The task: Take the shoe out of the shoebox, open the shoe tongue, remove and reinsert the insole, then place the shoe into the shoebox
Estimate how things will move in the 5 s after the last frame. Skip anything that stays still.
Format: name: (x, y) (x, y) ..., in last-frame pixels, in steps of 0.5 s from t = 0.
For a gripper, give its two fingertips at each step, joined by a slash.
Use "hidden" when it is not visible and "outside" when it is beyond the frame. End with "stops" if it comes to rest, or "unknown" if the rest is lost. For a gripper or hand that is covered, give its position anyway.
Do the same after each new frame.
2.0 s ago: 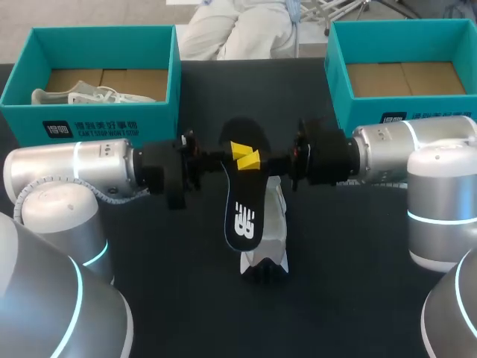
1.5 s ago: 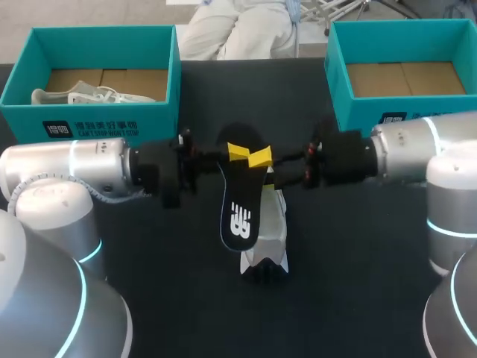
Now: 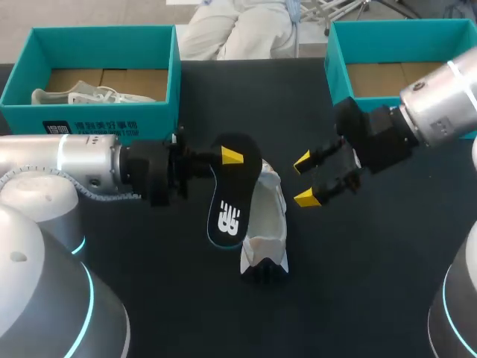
black insole with white logo: (233, 189) (231, 202) (229, 224) (227, 245) (234, 247) (248, 254) (258, 252) (262, 249) (264, 246) (262, 241) (262, 237)
robot's left gripper: (242, 164)/(242, 167) (242, 165)/(242, 167) (229, 190)/(229, 193) (238, 224)/(238, 227) (242, 224)/(242, 227) (259, 232)/(259, 235) (269, 232)/(268, 235) (274, 233)/(274, 236) (275, 234)/(275, 237) (271, 229)/(270, 232) (268, 225)/(268, 228)
robot's right gripper: (297, 205)/(296, 175) (295, 205)/(295, 172) (308, 223)/(303, 183) (305, 226)/(296, 185) (305, 227)/(296, 186) (311, 227)/(303, 186) (298, 231)/(289, 191) stops

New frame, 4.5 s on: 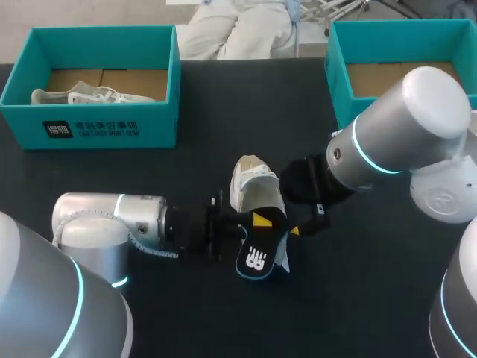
black insole with white logo: (262, 241) (262, 237) (262, 233) (262, 230) (262, 226) (263, 227) (260, 219) (261, 216) (261, 214) stops
robot's left gripper: (271, 229)/(270, 232) (268, 225)/(268, 228) (269, 215)/(269, 228) (266, 214)/(266, 225) (260, 219)/(260, 230) (259, 225)/(259, 228) (257, 219)/(256, 221) (259, 214)/(258, 226) (261, 222)/(261, 231) (258, 224)/(258, 226) (260, 219)/(259, 229)

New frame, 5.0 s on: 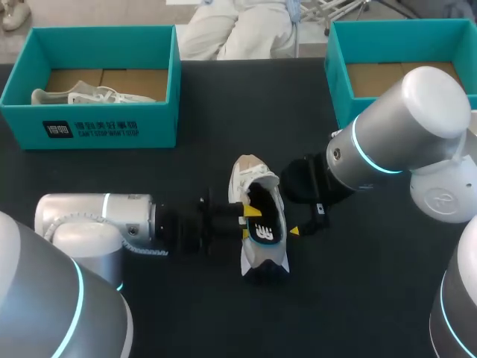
robot's left gripper: (260, 219)/(259, 229) (259, 226)/(259, 232) (262, 223)/(262, 225) (261, 218)/(260, 228) (265, 225)/(264, 235) (255, 228)/(255, 229) (259, 217)/(256, 232) (254, 213)/(252, 231) (254, 201)/(248, 226) (258, 184)/(232, 217) (251, 183)/(214, 205)

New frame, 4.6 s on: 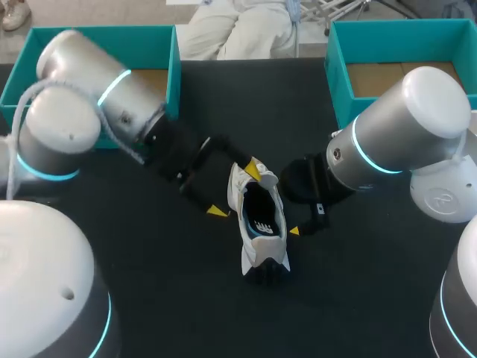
robot's left gripper: (257, 184)/(229, 216) (252, 184)/(213, 203) (255, 187)/(212, 196) (251, 178)/(207, 185) (248, 184)/(203, 191) (246, 187)/(222, 189) (251, 213)/(250, 213) (252, 227)/(252, 227) (256, 236)/(255, 236) (261, 240)/(261, 240) (264, 251)/(263, 251)
robot's right gripper: (294, 232)/(286, 193) (294, 232)/(286, 193) (294, 232)/(286, 193) (319, 229)/(311, 190) (357, 216)/(343, 177) (378, 202)/(363, 161) stops

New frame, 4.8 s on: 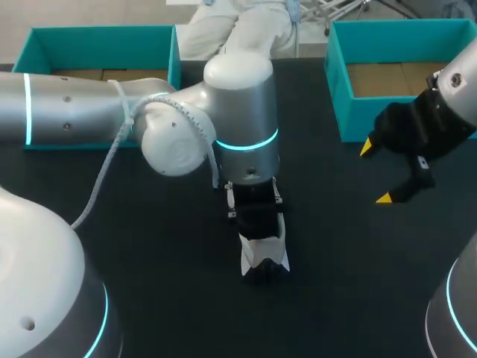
robot's left gripper: (260, 251)/(259, 251) (268, 241)/(267, 241) (268, 250)/(267, 250) (264, 235)/(263, 236) (262, 233)/(261, 233) (260, 212)/(259, 212) (263, 210)/(247, 212) (279, 213)/(239, 219) (281, 206)/(241, 212) (279, 187)/(242, 194) (264, 199)/(256, 201)

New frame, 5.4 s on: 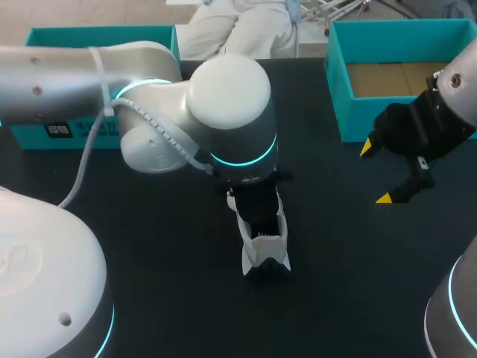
white sneaker: (260, 217) (260, 217) (260, 217) (260, 217) (260, 217) (260, 217) (260, 217) (255, 201) (250, 184) (245, 166) (240, 146)
robot's left gripper: (263, 203)/(254, 205) (260, 203)/(249, 208) (264, 185)/(237, 214) (260, 196)/(246, 233) (262, 226)/(255, 266) (267, 241)/(263, 279) (267, 261)/(267, 282) (265, 272)/(265, 279) (251, 245)/(249, 252) (234, 200)/(231, 206) (228, 191)/(225, 197)

